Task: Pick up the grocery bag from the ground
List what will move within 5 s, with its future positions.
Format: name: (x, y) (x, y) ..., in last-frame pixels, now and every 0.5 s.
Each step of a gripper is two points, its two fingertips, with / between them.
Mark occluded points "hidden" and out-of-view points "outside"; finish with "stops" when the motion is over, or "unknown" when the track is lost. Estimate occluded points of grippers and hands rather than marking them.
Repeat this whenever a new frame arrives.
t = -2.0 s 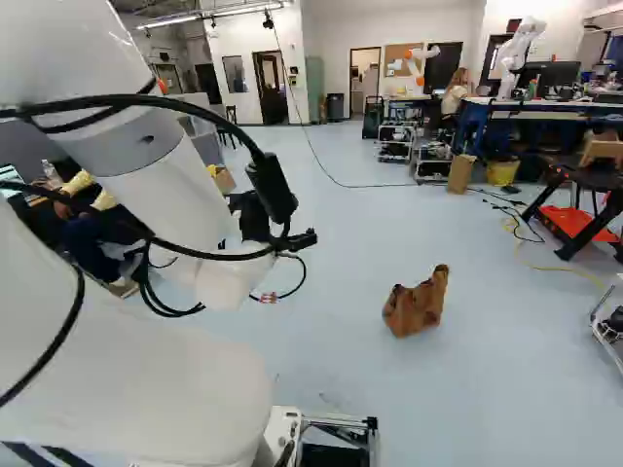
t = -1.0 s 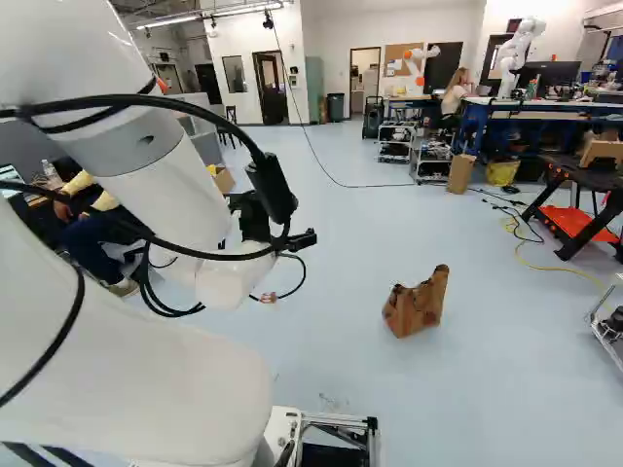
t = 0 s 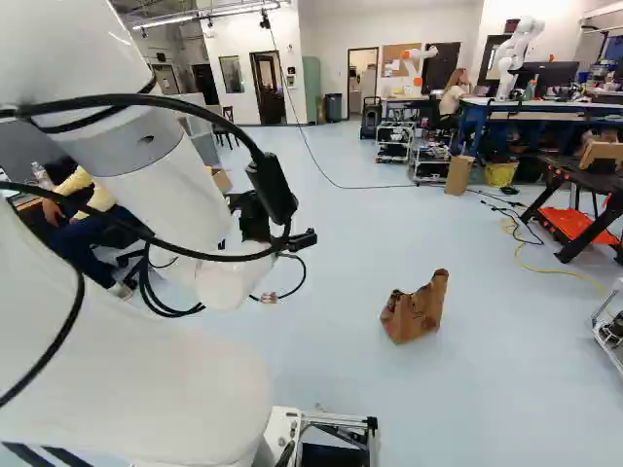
brown paper grocery bag: (416, 310) (402, 319) (388, 328) (375, 342) (361, 358) (359, 365) stops
robot's right gripper: (269, 230)/(312, 231) (269, 230)/(312, 231) (269, 230)/(312, 231) (269, 230)/(312, 231) (269, 230)/(312, 231) (275, 224)/(317, 225) (289, 225)/(328, 230) (307, 237)/(343, 248) (323, 253)/(354, 271) (338, 262)/(367, 282) (352, 271)/(380, 294)

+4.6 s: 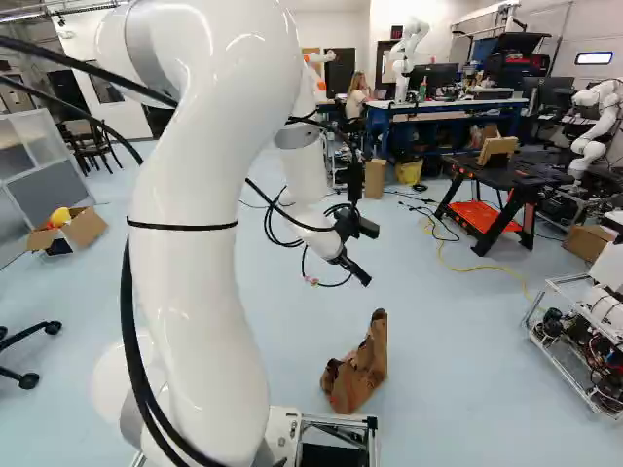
robot's right gripper: (340, 264)/(370, 284) (353, 274)/(381, 297) (349, 287)/(376, 311) (350, 296)/(376, 321) (356, 303)/(381, 328) (359, 309)/(384, 335) (360, 316)/(384, 342) (360, 322)/(383, 347) (359, 327)/(382, 353) (359, 333)/(381, 359) (363, 342)/(376, 358)

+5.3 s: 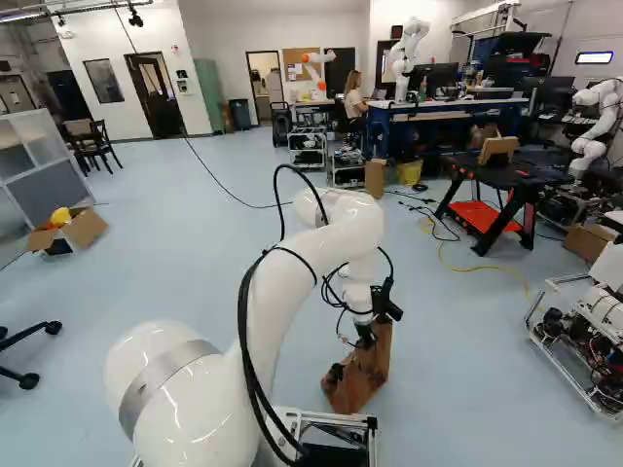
brown paper grocery bag: (359, 372) (361, 370) (361, 369) (357, 367) (352, 365) (345, 364) (342, 362) (338, 358) (330, 354) (324, 350) (324, 338)
robot's right gripper: (369, 349)/(371, 351) (369, 349)/(370, 350) (368, 349)/(369, 350) (365, 345)/(366, 346) (359, 344)/(360, 345) (353, 343)/(354, 344) (349, 338)/(350, 339) (346, 332)/(347, 334) (336, 330)/(337, 331) (328, 326)/(329, 327) (328, 315)/(329, 316)

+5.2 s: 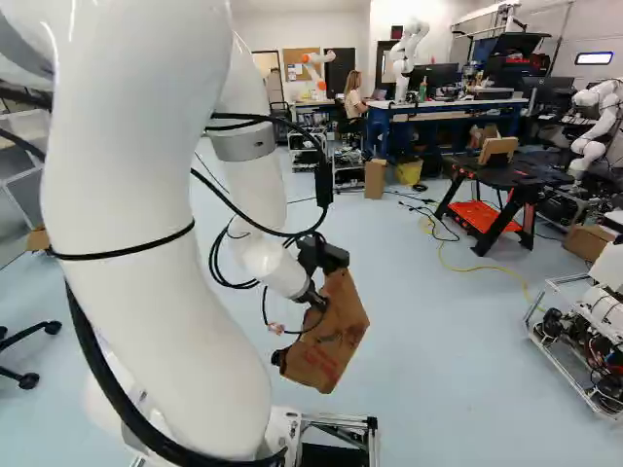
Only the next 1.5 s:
brown paper grocery bag: (324, 332) (323, 302) (313, 269) (303, 249)
robot's right gripper: (327, 307)/(329, 308) (321, 279)/(322, 280) (307, 250)/(309, 251) (295, 234)/(297, 234)

